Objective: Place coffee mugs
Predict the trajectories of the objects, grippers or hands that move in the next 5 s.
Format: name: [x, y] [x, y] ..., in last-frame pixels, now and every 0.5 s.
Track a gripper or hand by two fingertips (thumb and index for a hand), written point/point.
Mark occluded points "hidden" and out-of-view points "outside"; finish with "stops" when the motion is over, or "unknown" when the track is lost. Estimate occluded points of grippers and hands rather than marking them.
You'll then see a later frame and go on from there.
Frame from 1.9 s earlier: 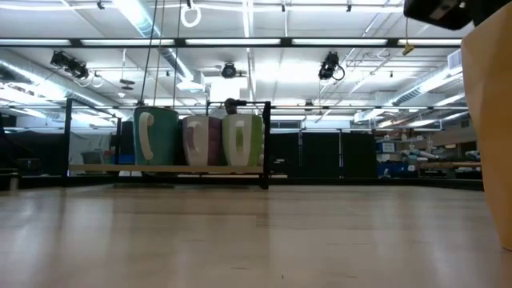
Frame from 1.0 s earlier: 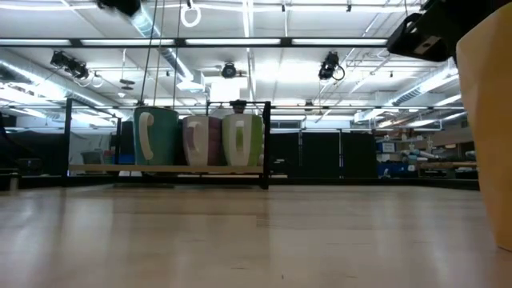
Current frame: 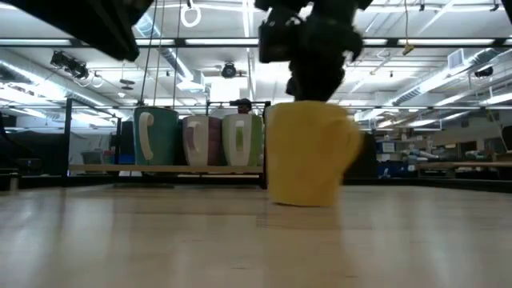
yellow mug: [310, 153] [288, 157] [271, 160] [268, 160] [267, 160] [267, 160] [267, 160] [267, 160] [268, 157] [264, 154] [259, 152]
robot's left gripper: [138, 53]/[129, 52] [146, 83]/[145, 82] [175, 72]/[174, 72] [177, 73]/[174, 69] [194, 79]/[193, 72] [242, 81]/[244, 76] [279, 96]/[284, 94] [282, 119]/[292, 115] [284, 137]/[290, 134] [266, 146]/[267, 148] [264, 139]/[262, 140]
robot's right gripper: [295, 134]/[294, 135] [275, 129]/[275, 130] [269, 145]/[269, 145] [268, 142]/[269, 144] [276, 103]/[276, 108] [295, 94]/[296, 98] [331, 89]/[335, 93] [337, 89]/[341, 95] [339, 83]/[343, 90] [335, 74]/[337, 83] [335, 71]/[337, 80]

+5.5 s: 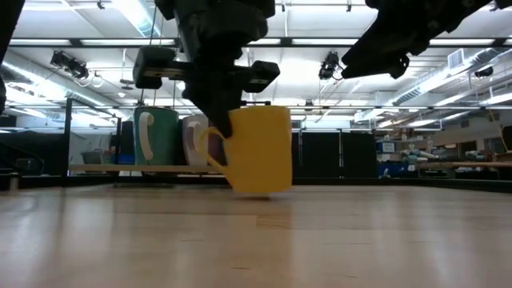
yellow mug: [253, 150] [235, 155] [231, 156] [231, 156] [231, 156] [231, 156] [232, 156] [225, 154] [226, 154] [222, 153] [215, 154]
robot's left gripper: [238, 134]/[234, 134] [215, 138]/[206, 138] [230, 123]/[202, 123] [247, 100]/[253, 87] [275, 92]/[291, 76] [265, 123]/[281, 112] [266, 126]/[271, 123] [227, 127]/[227, 126] [192, 138]/[183, 137] [214, 118]/[213, 118] [186, 127]/[183, 127]
robot's right gripper: [340, 65]/[341, 77] [340, 65]/[341, 76] [338, 68]/[339, 76] [334, 76]/[335, 81] [334, 77]/[334, 82] [333, 76]/[334, 81] [334, 75]/[334, 81] [334, 75]/[334, 81] [333, 74]/[333, 80] [332, 70]/[332, 77] [333, 69]/[332, 77]

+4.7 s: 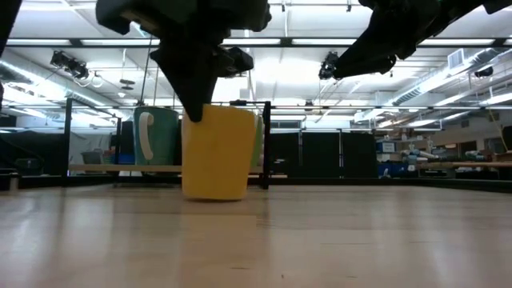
yellow mug: [218, 152] [213, 155] [212, 155] [212, 155] [212, 155] [201, 150] [147, 126] [130, 75] [124, 47] [134, 56] [140, 63]
robot's left gripper: [199, 120]/[197, 119] [187, 126]/[185, 126] [201, 115]/[183, 110] [227, 108]/[237, 99] [228, 127]/[238, 120] [222, 139]/[223, 138] [137, 109]/[134, 109] [88, 27]/[84, 25] [126, 37]/[125, 36] [122, 46]/[120, 46] [130, 56]/[128, 57]
robot's right gripper: [333, 69]/[332, 77] [333, 69]/[332, 77] [333, 69]/[332, 77] [332, 68]/[332, 76] [332, 67]/[331, 75] [333, 67]/[332, 76] [335, 68]/[333, 77] [334, 64]/[332, 73] [322, 73]/[324, 79] [303, 62]/[307, 69] [303, 66]/[306, 71]

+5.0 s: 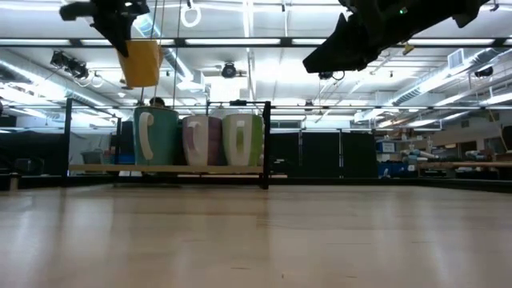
yellow mug: [140, 63] [140, 92] [141, 101] [139, 116] [140, 121] [138, 126] [133, 138] [135, 141] [134, 145] stops
hand on the left: outside outside outside outside outside [468, 155]/[470, 162] [444, 151]/[445, 158] [412, 147]/[414, 154] [397, 148]/[401, 157] [338, 150]/[342, 157] [322, 150]/[326, 156]
hand on the right: outside outside outside outside outside outside [477, 162]/[482, 169] [499, 155]/[504, 160] [465, 168]/[469, 177] [362, 169]/[366, 177] [310, 167]/[314, 174]
robot's left gripper: [130, 56]/[128, 57] [136, 84]/[135, 84] [139, 92]/[138, 92] [140, 111]/[140, 112] [141, 113]/[141, 113] [139, 119]/[139, 118] [137, 131]/[136, 131] [138, 133]/[137, 133] [138, 140]/[137, 140] [136, 139]/[136, 140] [133, 136]/[132, 136]
robot's right gripper: [303, 66]/[306, 71] [300, 73]/[304, 77] [298, 71]/[302, 76] [297, 68]/[300, 74] [299, 62]/[300, 69] [298, 59]/[300, 67] [298, 58]/[300, 66] [298, 56]/[299, 64] stops

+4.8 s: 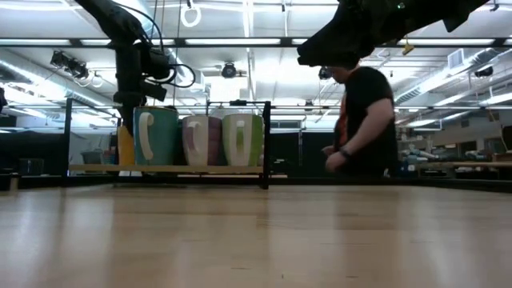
hand on the right: [326, 165]/[330, 172] [286, 171]/[289, 178] [265, 172]/[269, 178] outside outside [89, 158]/[83, 163] outside outside outside outside outside
robot's left gripper: [135, 136]/[134, 136] [126, 136]/[125, 136] [127, 129]/[126, 129] [132, 110]/[131, 111] [182, 65]/[183, 61] [214, 43]/[214, 36] [247, 39]/[246, 30] [247, 16]/[245, 2] [243, 16]/[242, 1] [243, 18]/[242, 4] [240, 22]/[239, 8]
robot's right gripper: [297, 54]/[298, 62] [296, 53]/[298, 61] [296, 52]/[297, 61] [296, 53]/[297, 60] [305, 71]/[304, 76] [379, 83]/[366, 93] [472, 55]/[446, 77] outside outside outside outside

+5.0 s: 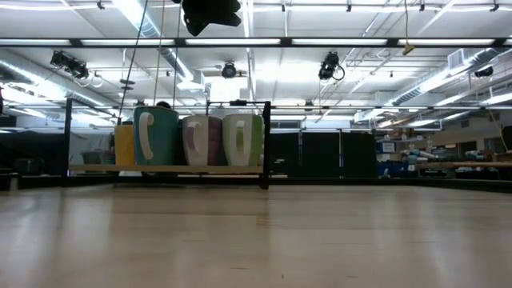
blue and white patterned mug: hidden hidden hidden hidden hidden [451, 147] [397, 149] [381, 151] stops
robot's left gripper: [240, 22]/[239, 8] [240, 22]/[239, 9] [240, 22]/[239, 9] [239, 22]/[239, 8] [237, 24]/[237, 9] [212, 38]/[210, 26] [192, 49]/[190, 38] [195, 51]/[195, 41] [193, 59]/[192, 54] [225, 64]/[223, 50] [309, 97]/[315, 82]
robot's right gripper: outside outside outside outside outside [437, 139]/[433, 139] [369, 145]/[368, 145] [366, 145]/[364, 146] [369, 117]/[362, 120] [366, 42]/[363, 49] outside/[380, 4]

